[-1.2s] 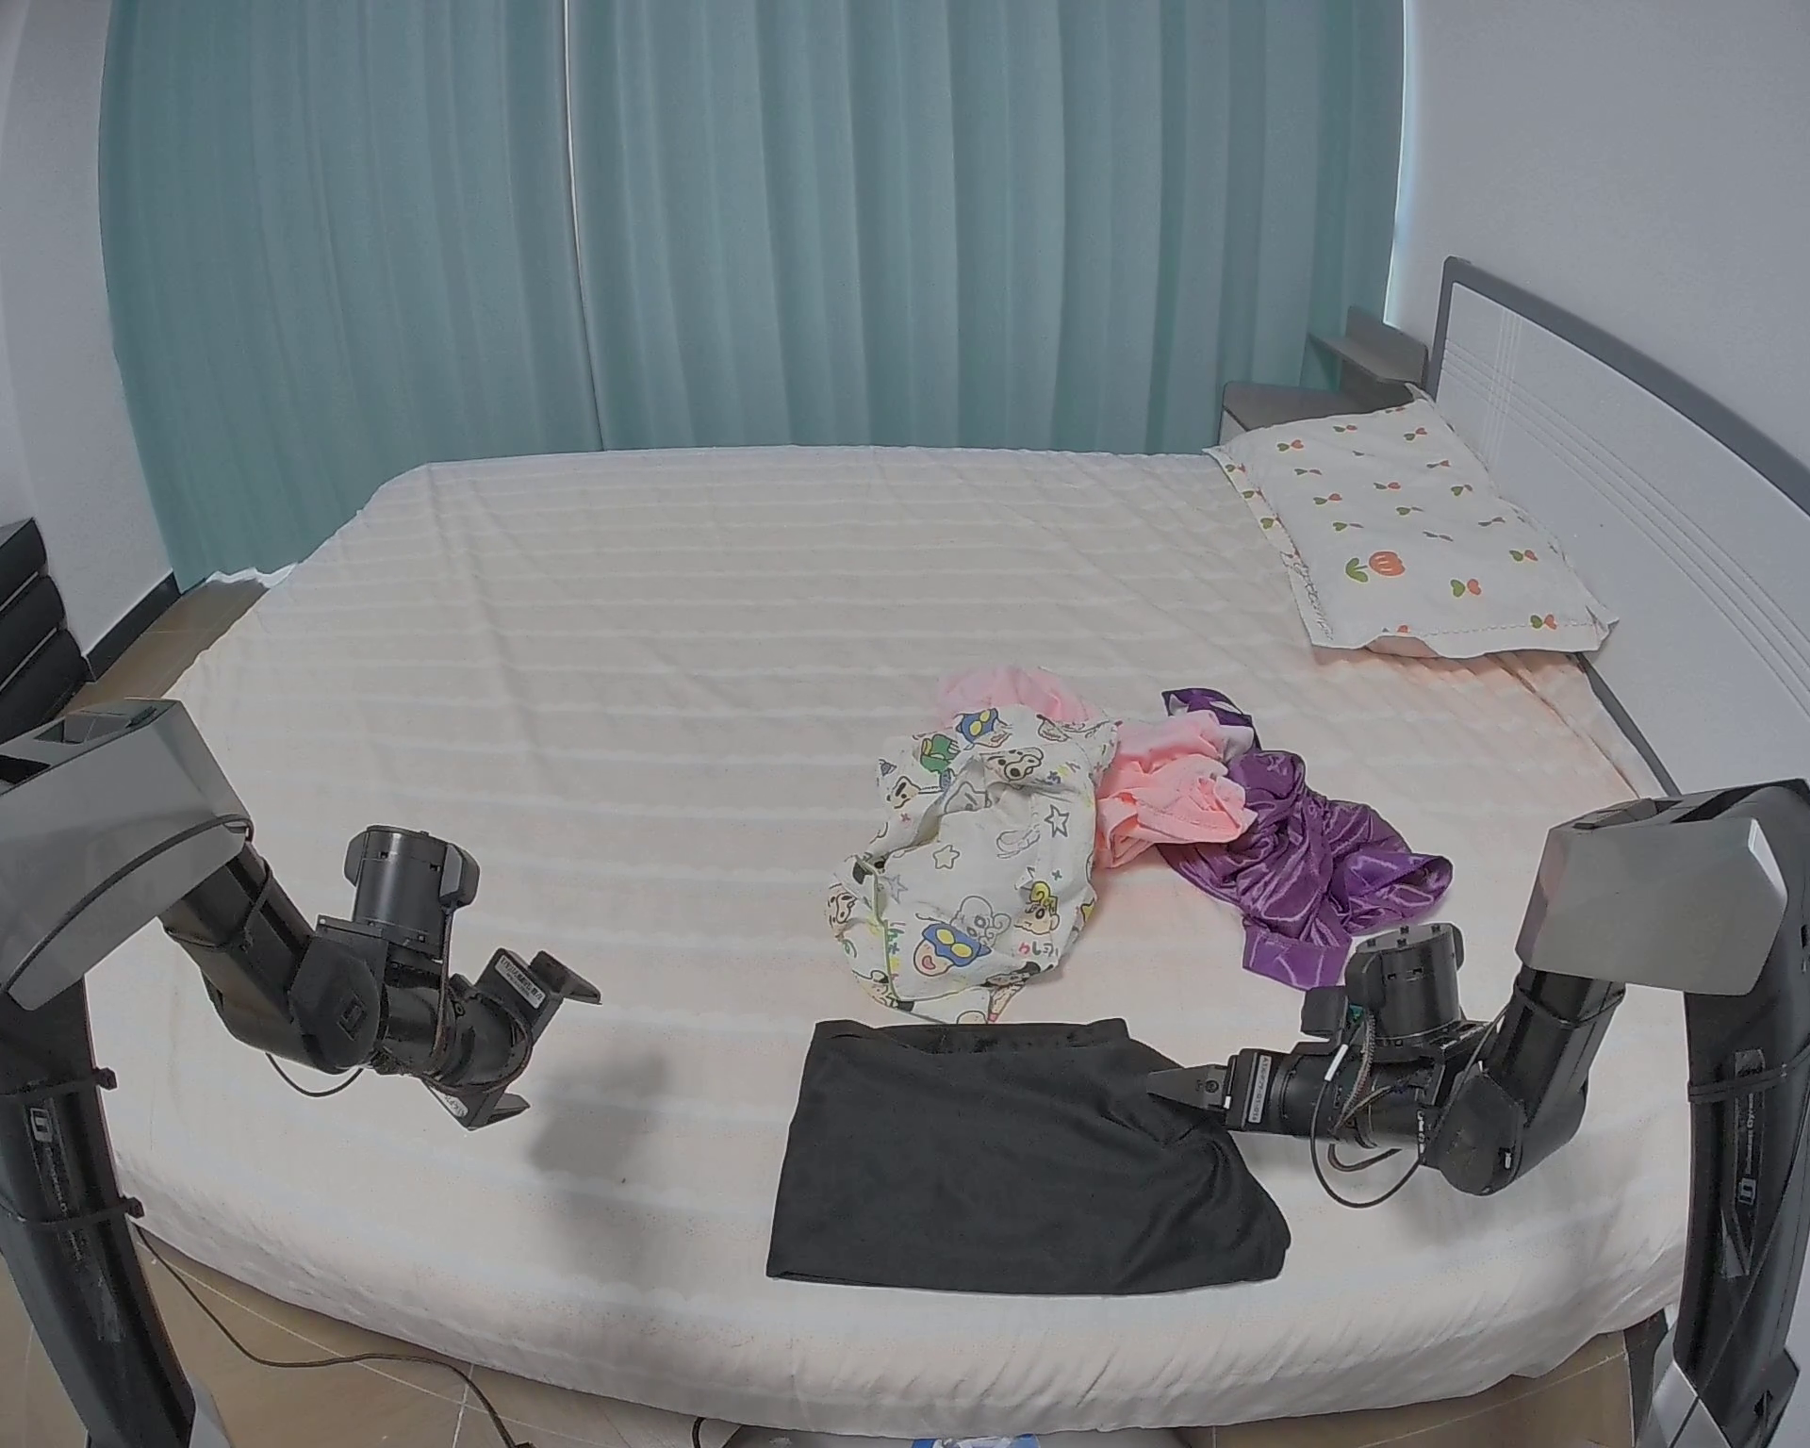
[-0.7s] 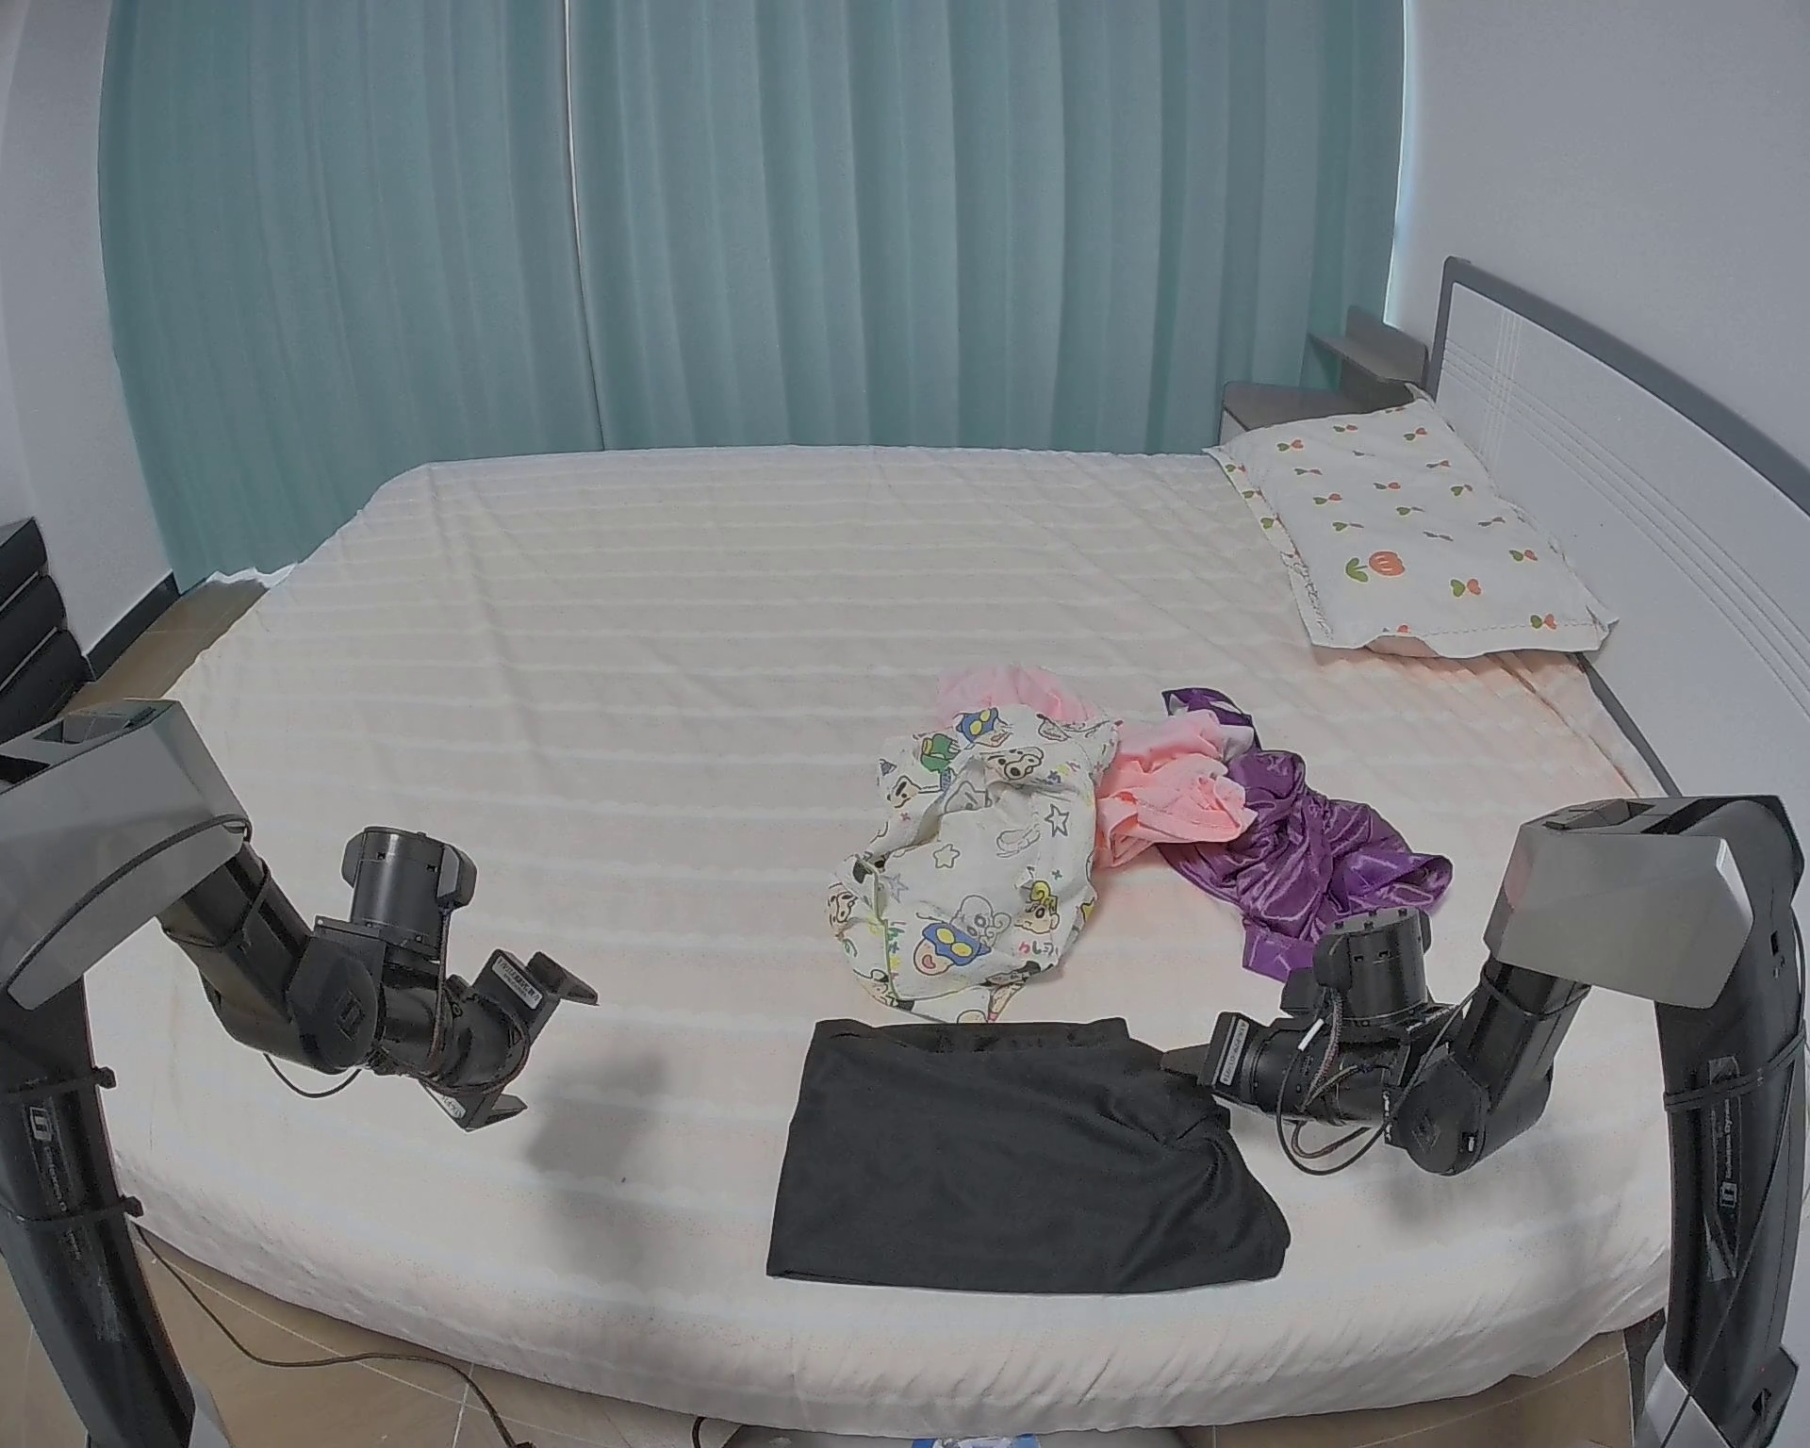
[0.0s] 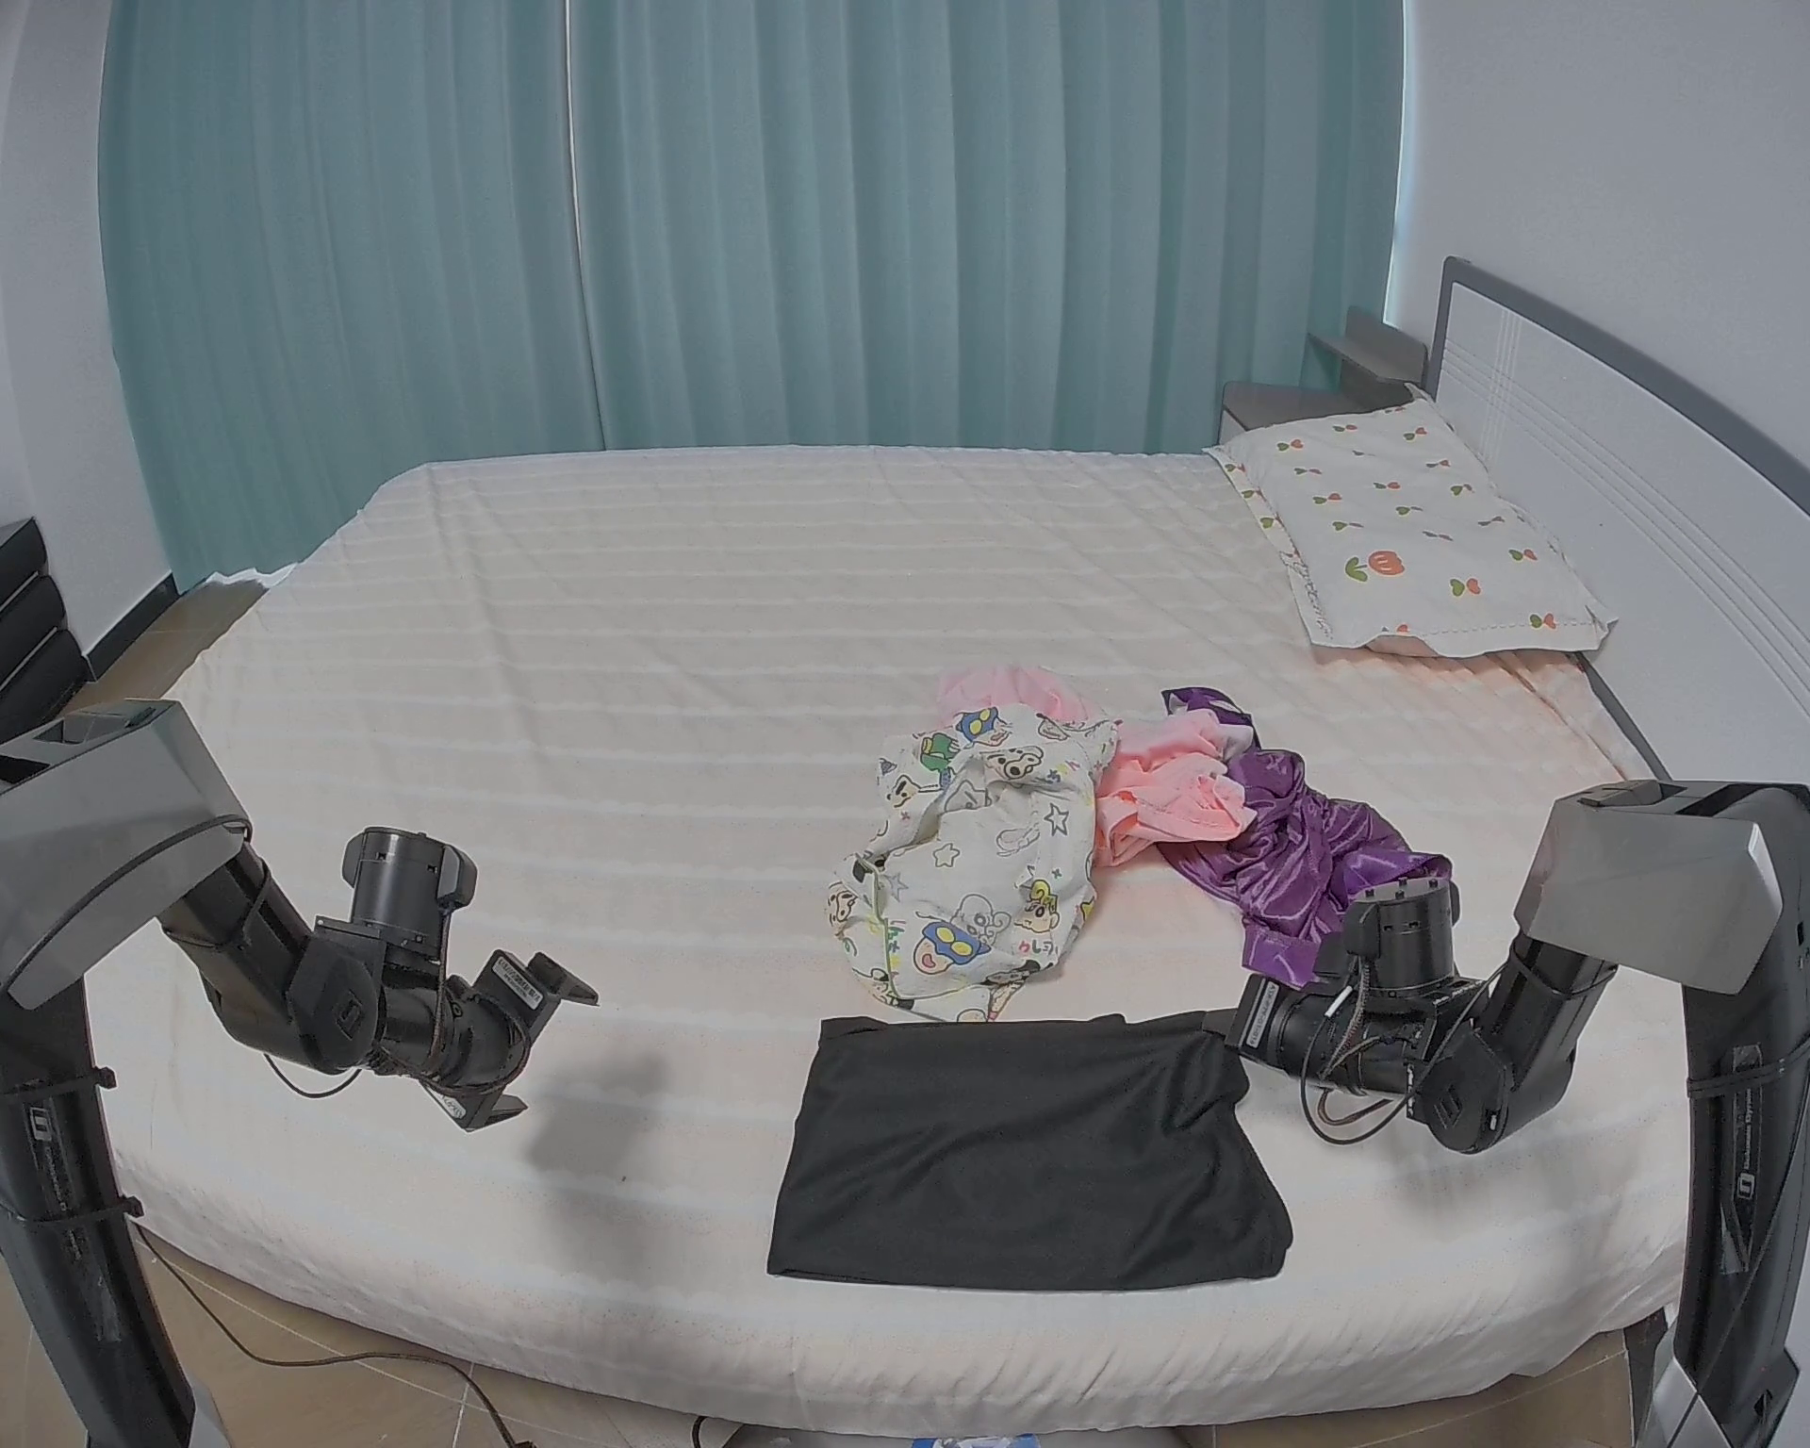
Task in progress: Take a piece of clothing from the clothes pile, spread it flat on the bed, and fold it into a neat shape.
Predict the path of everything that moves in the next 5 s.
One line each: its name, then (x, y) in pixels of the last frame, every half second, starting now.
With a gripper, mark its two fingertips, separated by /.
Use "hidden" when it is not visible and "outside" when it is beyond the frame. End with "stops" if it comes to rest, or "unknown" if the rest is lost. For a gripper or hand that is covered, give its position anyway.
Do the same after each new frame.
black garment: (1027, 1154) (1027, 1154) (1027, 1154) (1036, 1150) (1040, 1123) (1038, 1080) (1029, 1041) stops
robot's left gripper: (527, 1101)/(595, 998) (527, 1101)/(595, 998) (527, 1102)/(595, 999) (527, 1102)/(595, 999) (527, 1100)/(595, 997) (527, 1101)/(595, 998) (527, 1101)/(595, 999) (528, 1103)/(598, 1002) (528, 1103)/(598, 1002) (522, 1088)/(589, 981) (461, 956)/(527, 832)
robot's right gripper: (1213, 1010)/(1218, 1013) (1176, 1013)/(1263, 1047) (1154, 1060)/(1225, 1086) (1208, 1051)/(1214, 1053) (1178, 1047)/(1260, 1071) (1183, 1072)/(1272, 1094) (1211, 1099)/(1253, 1106) (1252, 1128)/(1257, 1128) (1213, 1119)/(1307, 1118) (1249, 986)/(1345, 1002) (1354, 857)/(1443, 904)

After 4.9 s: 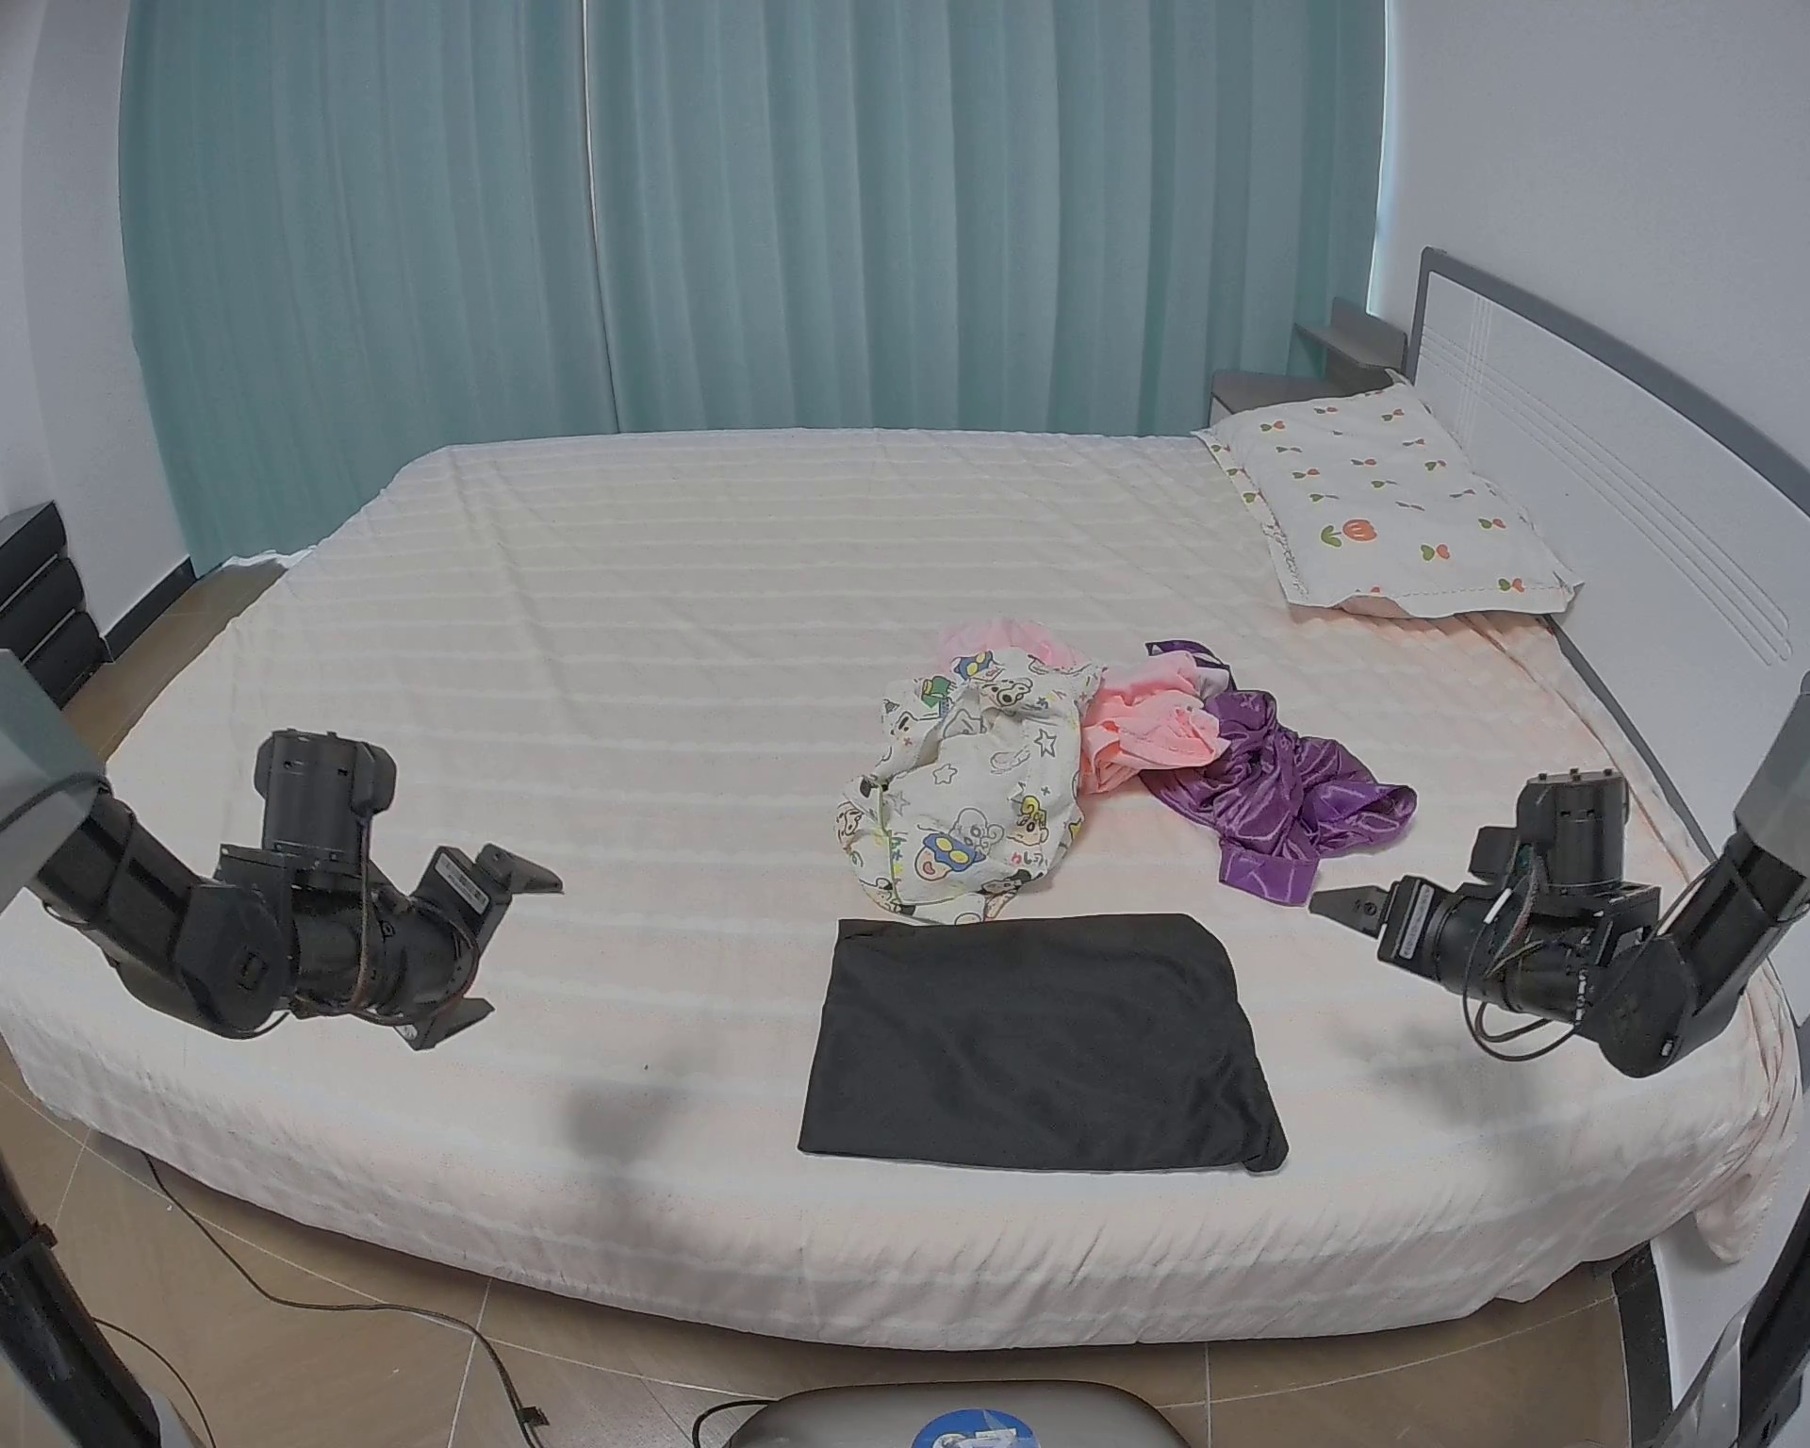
robot's left gripper: (482, 987)/(548, 867) (298, 838)/(363, 699) (72, 880)/(128, 787) outside/(48, 1012) (2, 1152)/(116, 1192) (104, 1215)/(239, 1298) stops
robot's right gripper: (1331, 880)/(1421, 923) (1479, 819)/(1568, 856) (1634, 967)/(1715, 952) (1687, 1198)/(1779, 1121) (1692, 1227)/(1793, 1150) stops

